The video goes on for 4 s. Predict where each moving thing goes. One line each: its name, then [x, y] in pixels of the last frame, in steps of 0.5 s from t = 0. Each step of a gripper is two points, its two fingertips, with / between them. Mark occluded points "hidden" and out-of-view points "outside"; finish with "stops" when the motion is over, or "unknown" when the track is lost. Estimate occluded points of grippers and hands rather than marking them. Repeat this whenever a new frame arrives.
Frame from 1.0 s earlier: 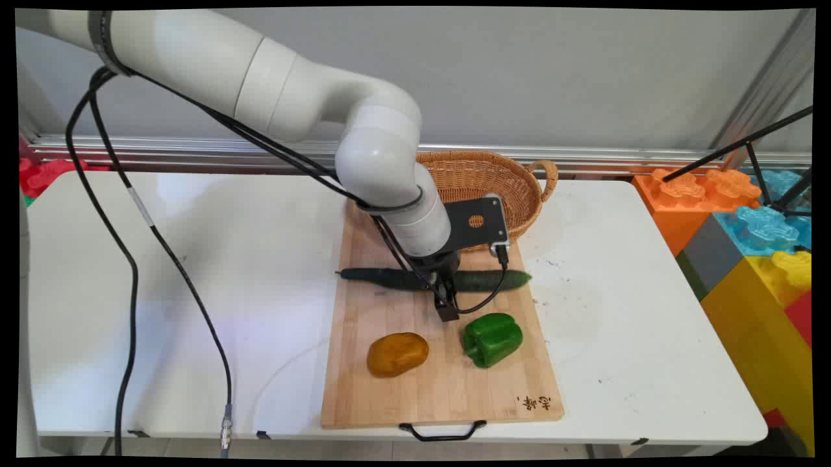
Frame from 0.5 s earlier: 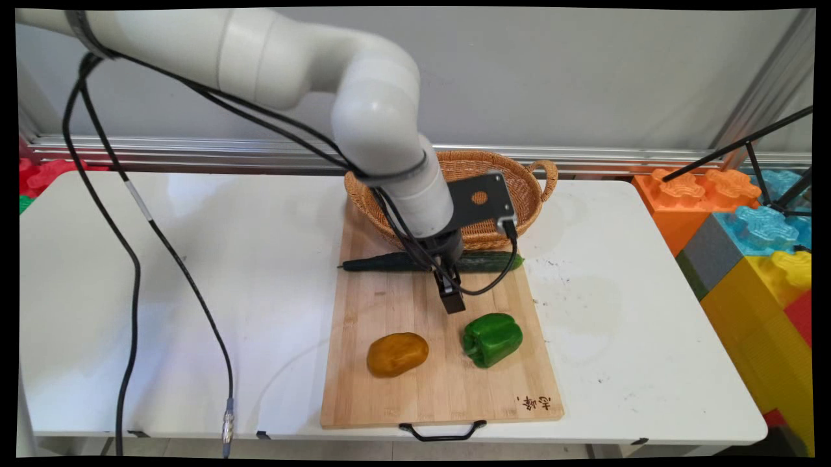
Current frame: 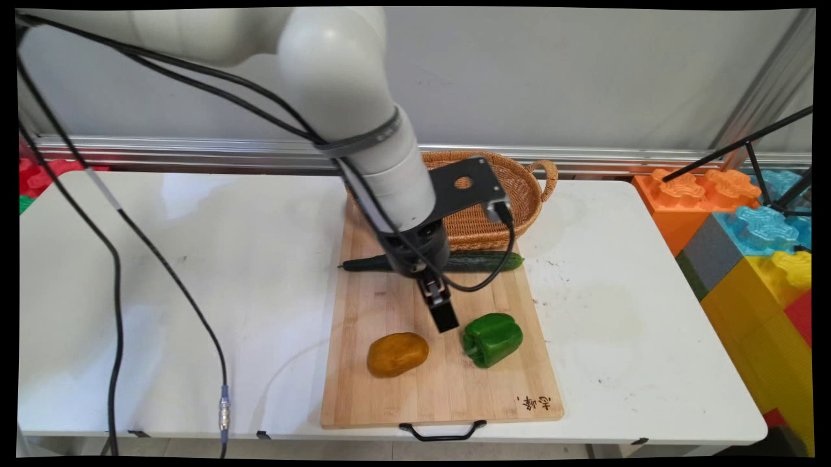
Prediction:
yellow-brown potato: [397, 354] [397, 354] [397, 354] [397, 354] [389, 345] [374, 329] [433, 261] [470, 159] [471, 127]
black robot gripper: [448, 328]/[438, 279] [415, 359]/[406, 310] [401, 376]/[395, 325] [397, 385]/[393, 333] [389, 376]/[386, 328] [379, 351]/[373, 314] [440, 280]/[431, 248] [484, 171]/[469, 146] [487, 137]/[471, 117]

